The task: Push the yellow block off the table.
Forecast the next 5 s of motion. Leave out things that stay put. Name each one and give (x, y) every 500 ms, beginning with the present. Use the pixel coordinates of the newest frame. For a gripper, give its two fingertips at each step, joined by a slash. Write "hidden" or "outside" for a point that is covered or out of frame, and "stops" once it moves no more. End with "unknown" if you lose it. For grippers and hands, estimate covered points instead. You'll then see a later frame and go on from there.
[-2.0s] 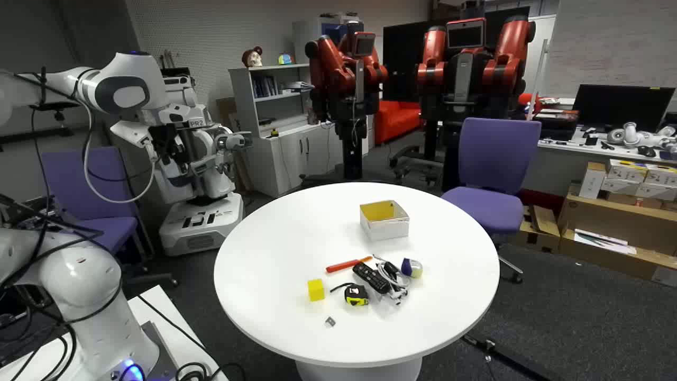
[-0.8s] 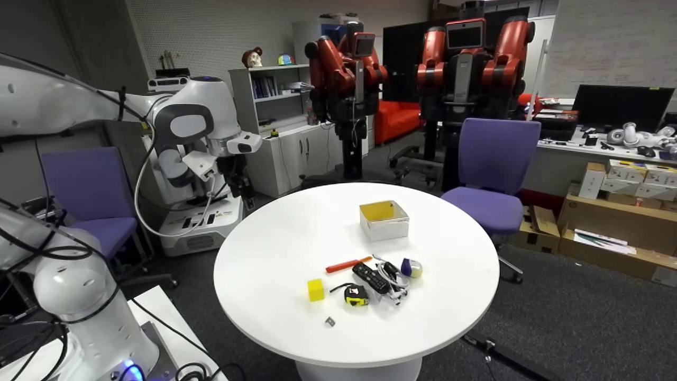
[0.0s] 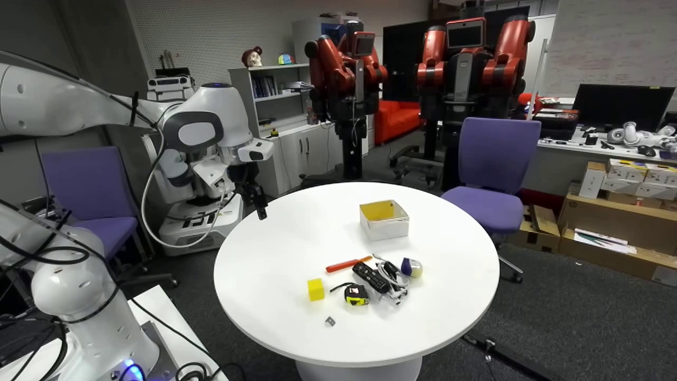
gripper: (265, 219)/(251, 207) (264, 219)/(251, 207) (282, 231)/(270, 218) (296, 257)/(289, 239) (320, 280)/(313, 262) (328, 286)/(321, 270) (328, 286)/(323, 269) (320, 290)/(315, 274) (316, 293)/(312, 277) (317, 295)/(313, 279) (314, 298)/(311, 282)

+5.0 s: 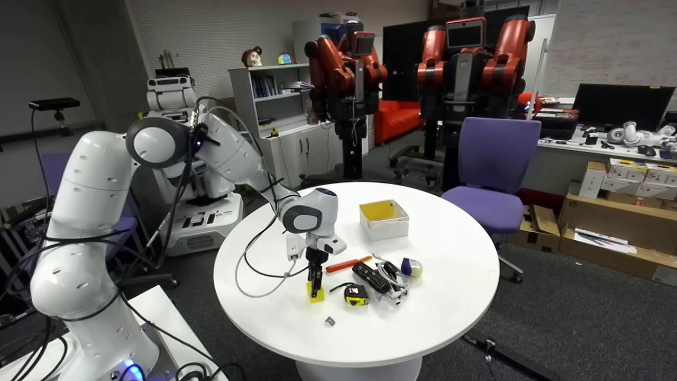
gripper: (314, 298)/(311, 282) (318, 296)/(313, 281) (338, 284)/(327, 271) (333, 281)/(321, 268) (331, 288)/(319, 274) (330, 293)/(319, 280) (328, 294)/(315, 281) (316, 280)/(303, 270) stops

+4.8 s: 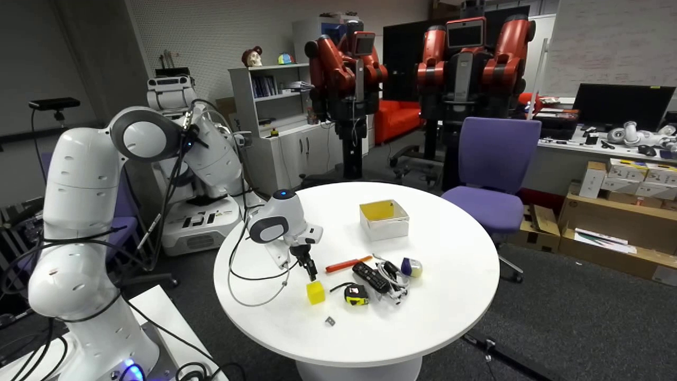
yellow block: (315, 293) (316, 294) (316, 297) (316, 302) (314, 307) (312, 314) (309, 324) (306, 337) (304, 349) (302, 357) hidden
gripper: (314, 279)/(303, 266) (316, 282)/(305, 268) (318, 286)/(307, 272) (320, 293)/(309, 280) (320, 300)/(310, 286) (319, 307)/(308, 293) (315, 317)/(305, 302) (311, 328)/(302, 312) (308, 340)/(300, 321) (305, 345)/(298, 326) (301, 349)/(294, 329)

